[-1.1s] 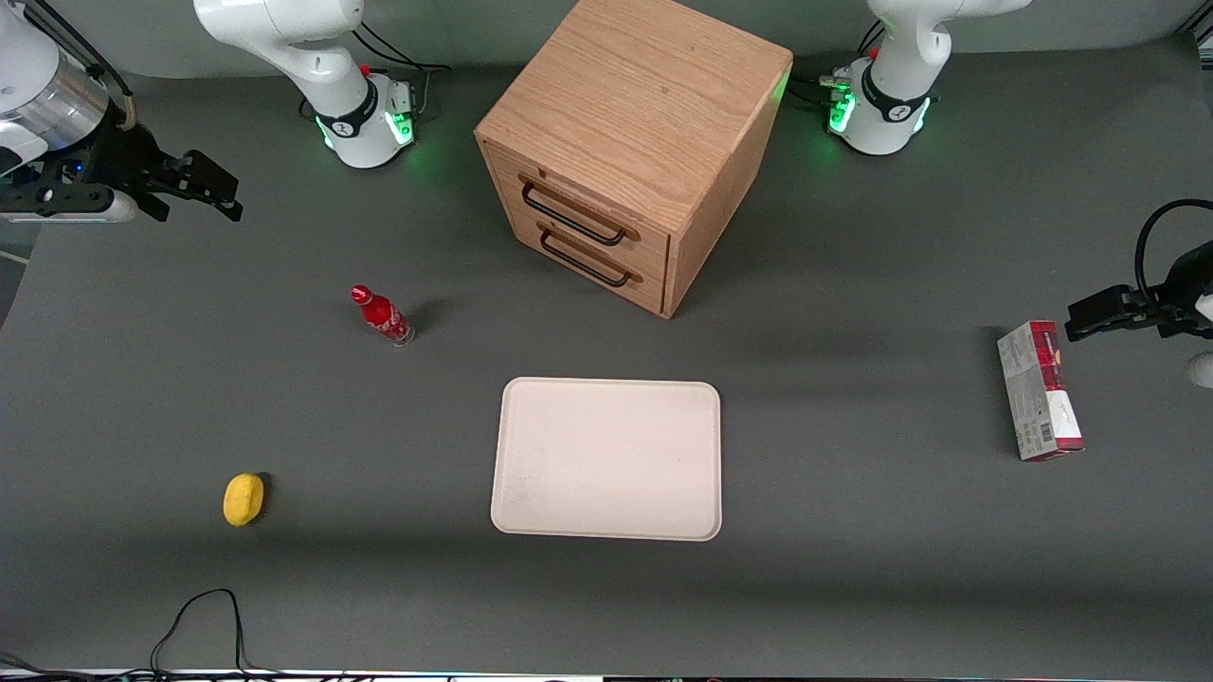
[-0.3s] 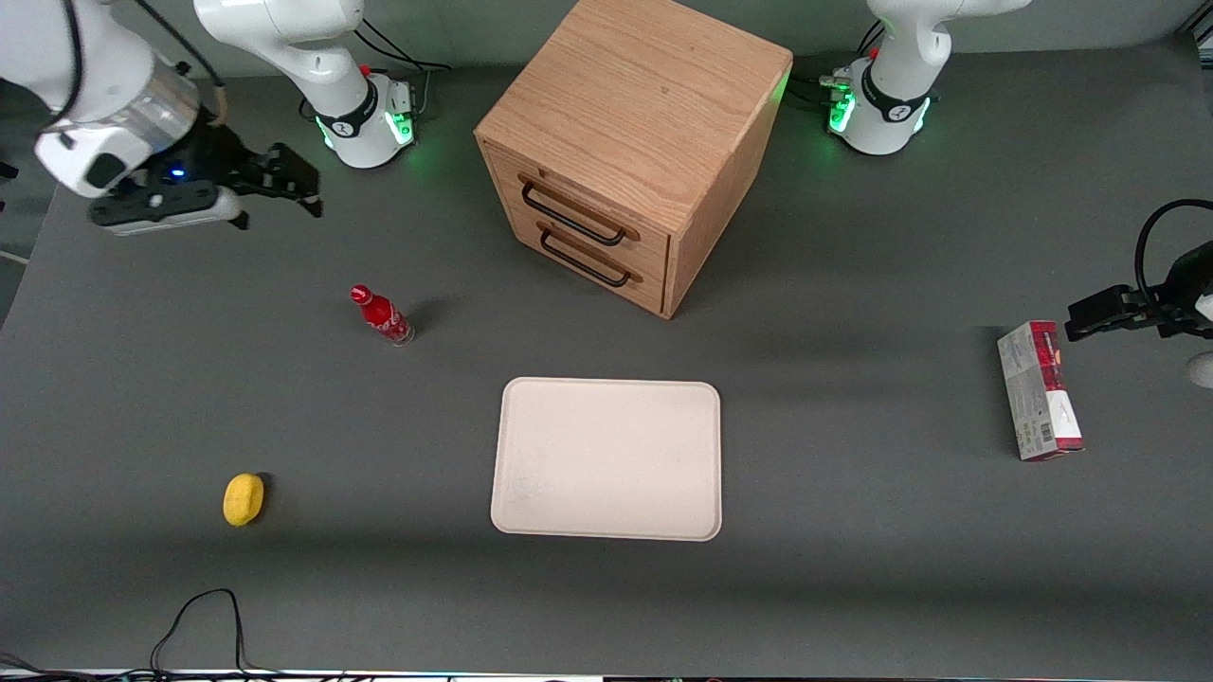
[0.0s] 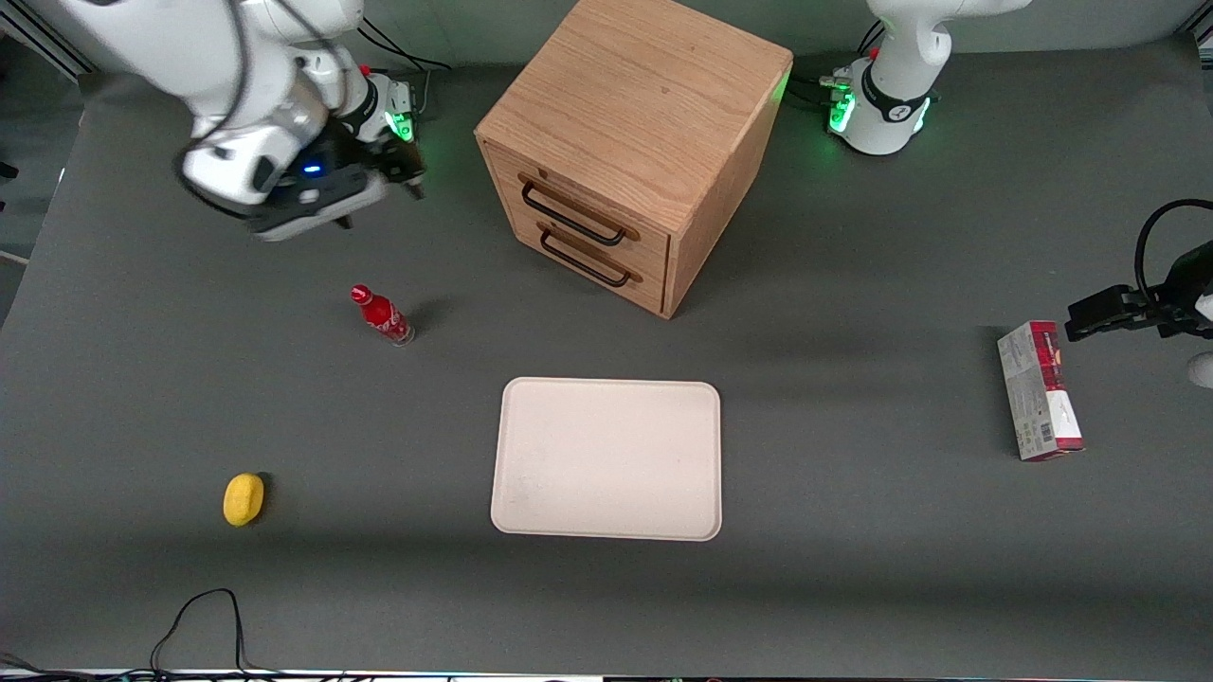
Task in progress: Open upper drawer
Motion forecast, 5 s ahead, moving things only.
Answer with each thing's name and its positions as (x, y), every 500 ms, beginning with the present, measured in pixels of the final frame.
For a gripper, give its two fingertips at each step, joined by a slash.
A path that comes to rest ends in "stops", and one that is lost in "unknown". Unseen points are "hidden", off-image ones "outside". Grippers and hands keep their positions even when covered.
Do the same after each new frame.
wooden upper drawer with black handle: (622, 148) (622, 148) (622, 148) (622, 148) (617, 154) (608, 166) (571, 222) (541, 264) (529, 282) stops
gripper: (343, 222)/(409, 196) (484, 190)/(530, 136) (521, 220)/(553, 162) (534, 257)/(563, 204) (541, 272)/(569, 221) (536, 290)/(561, 238) (481, 359)/(512, 307) (431, 420)/(468, 369) (385, 428)/(430, 374) (246, 338)/(317, 307) (190, 235)/(260, 230)

